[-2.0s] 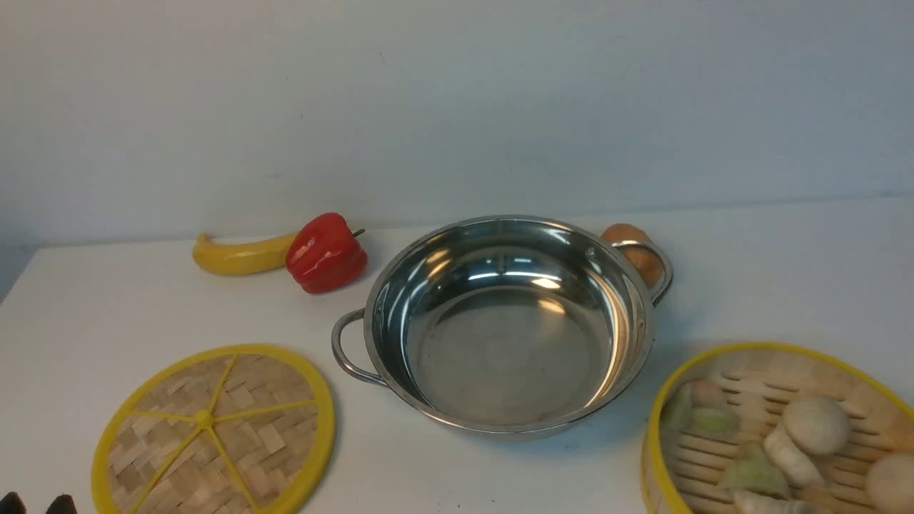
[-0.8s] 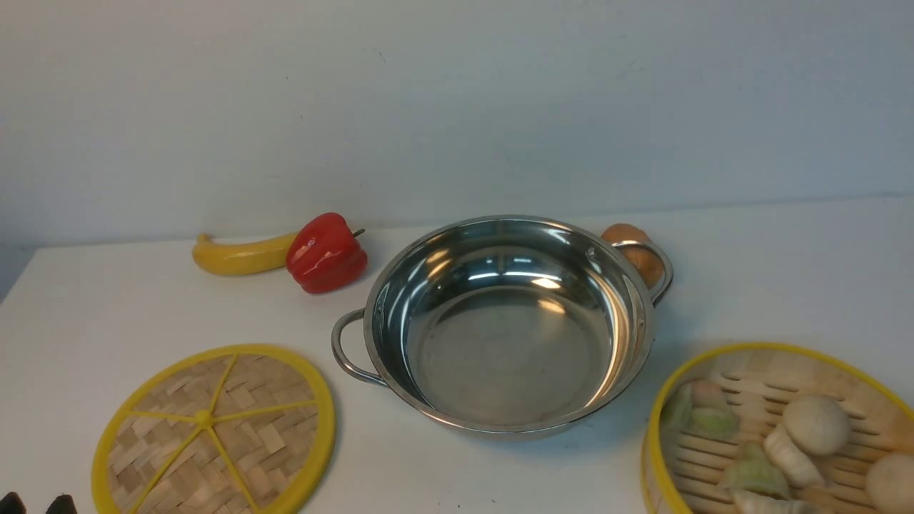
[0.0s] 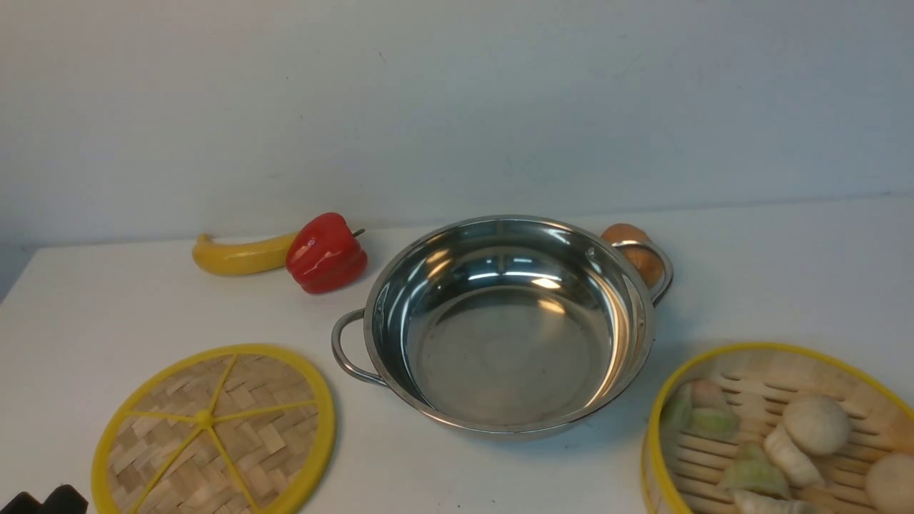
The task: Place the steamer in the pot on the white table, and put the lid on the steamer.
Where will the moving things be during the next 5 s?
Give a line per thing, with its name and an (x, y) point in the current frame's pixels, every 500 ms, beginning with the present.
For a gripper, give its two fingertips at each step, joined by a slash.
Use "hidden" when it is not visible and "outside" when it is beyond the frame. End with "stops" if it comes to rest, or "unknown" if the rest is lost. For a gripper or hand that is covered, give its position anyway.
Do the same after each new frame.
robot's left gripper: (38, 508)/(73, 501) (50, 508)/(78, 498) outside outside outside (52, 456)/(90, 440) (178, 440)/(213, 445) (109, 482)/(148, 488) (132, 497)/(168, 504) (149, 487)/(184, 492) (150, 486)/(185, 491)

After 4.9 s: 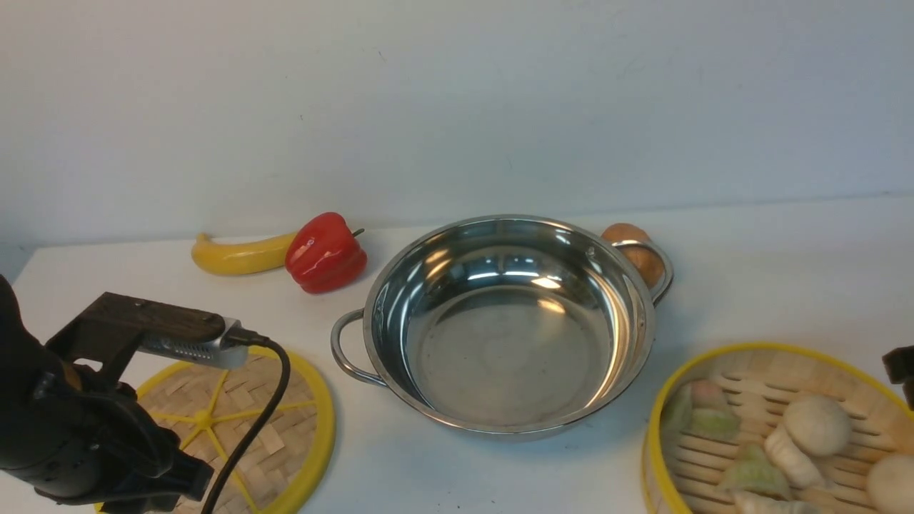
bamboo steamer with dumplings: (793, 467) (793, 467) (793, 467) (793, 467) (800, 465) (811, 463) (822, 445) (826, 399) (809, 319) (701, 258) (598, 226)
robot's right gripper: outside (909, 424)/outside (891, 454)/outside (894, 454)/outside outside outside outside outside outside (866, 247)/(876, 247) (679, 188)/(688, 188)

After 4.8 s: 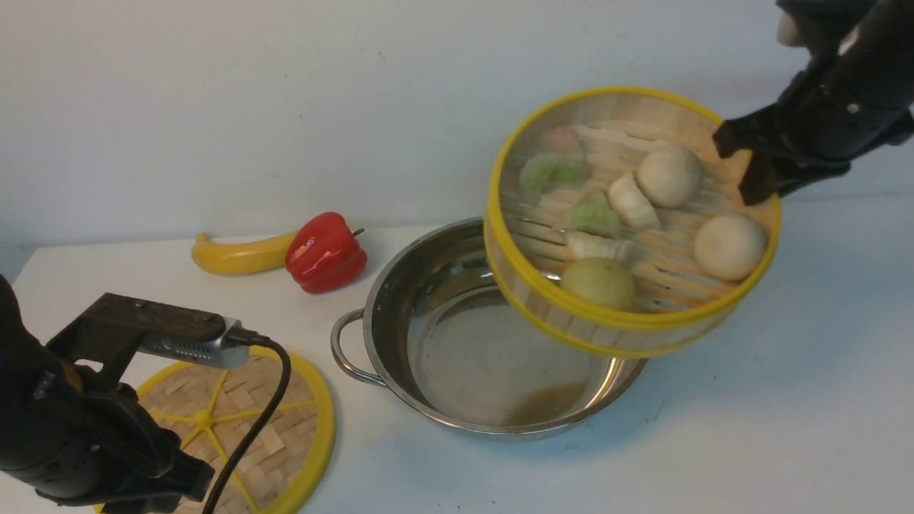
bamboo steamer with dumplings: (633, 221) (545, 234) (510, 257) (510, 288) (509, 310) (508, 316) stops
robot's right gripper: (747, 202)/(756, 201) (616, 200)/(623, 200) (609, 233)/(616, 232) (604, 268)/(611, 268) (601, 289)/(608, 288) (599, 291)/(606, 290) (599, 291)/(606, 290) (602, 302)/(609, 301) (590, 304)/(606, 303) (570, 256)/(598, 256) (580, 221)/(609, 219)

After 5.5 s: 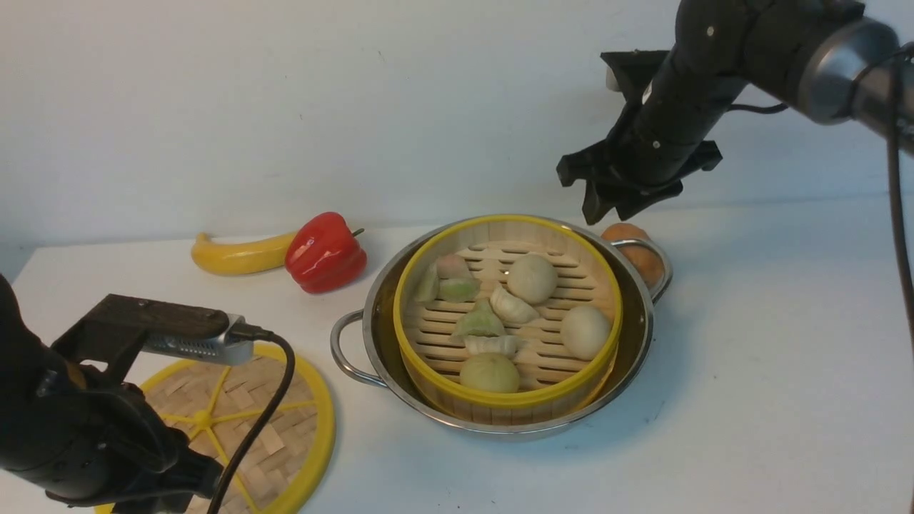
yellow-rimmed woven lid: (214, 435) (214, 435) (214, 435) (214, 435) (214, 435) (214, 435) (212, 439) (198, 429) (182, 375) (260, 302) (411, 268)
robot's left gripper: (163, 490)/(197, 494) (175, 442)/(208, 445) (130, 377)/(165, 374) (182, 408)/(213, 406) (195, 396)/(224, 394) (201, 412)/(227, 410) (207, 413)/(222, 412) (195, 426)/(211, 424) (139, 326)/(156, 325) (241, 255)/(257, 257) (431, 204)/(446, 207)
robot's right gripper: (583, 223)/(612, 220) (722, 20)/(743, 15) outside outside outside outside outside outside outside outside outside

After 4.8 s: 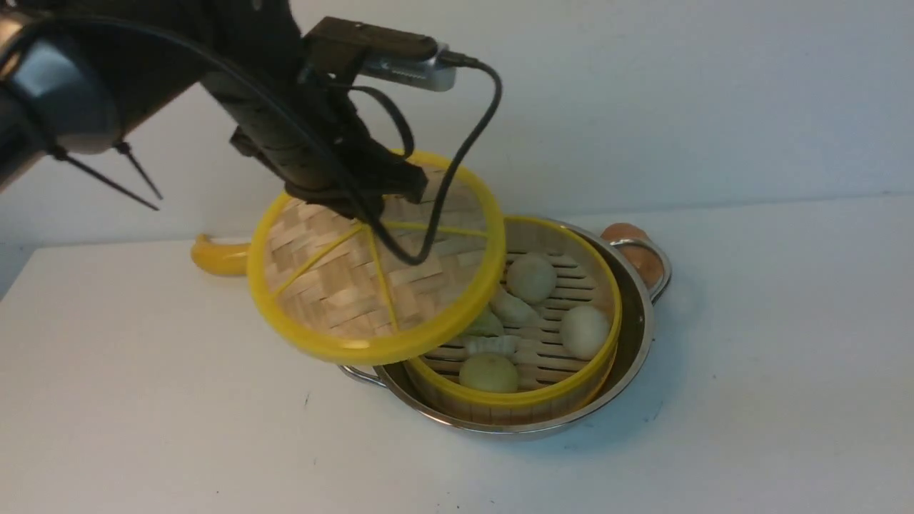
yellow-rimmed woven lid: (377, 257) (462, 285) (499, 300) (507, 304) (510, 306) (508, 306) (505, 305) (496, 299) (493, 297) (502, 302) (504, 305)
robot's left gripper: (366, 213)/(381, 216) (476, 232)/(490, 236) (503, 261)/(516, 266) (517, 264)/(530, 269) (513, 266)/(526, 272) (512, 266)/(525, 272) (507, 266)/(520, 272) (493, 256)/(507, 261) (499, 256)/(512, 261) (508, 260)/(521, 265) (509, 272)/(522, 277)

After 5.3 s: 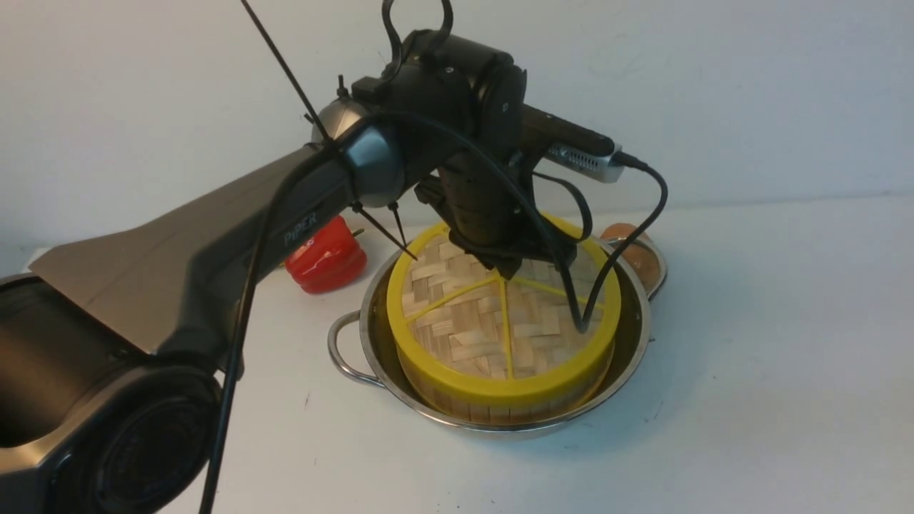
robot's left gripper: (510, 268)/(523, 273) (508, 266)/(521, 271) (508, 266)/(521, 271) (491, 247)/(548, 269) (501, 126)/(526, 134) outside (58, 121)/(58, 121) (22, 335)/(23, 335) (11, 328)/(17, 330) outside outside

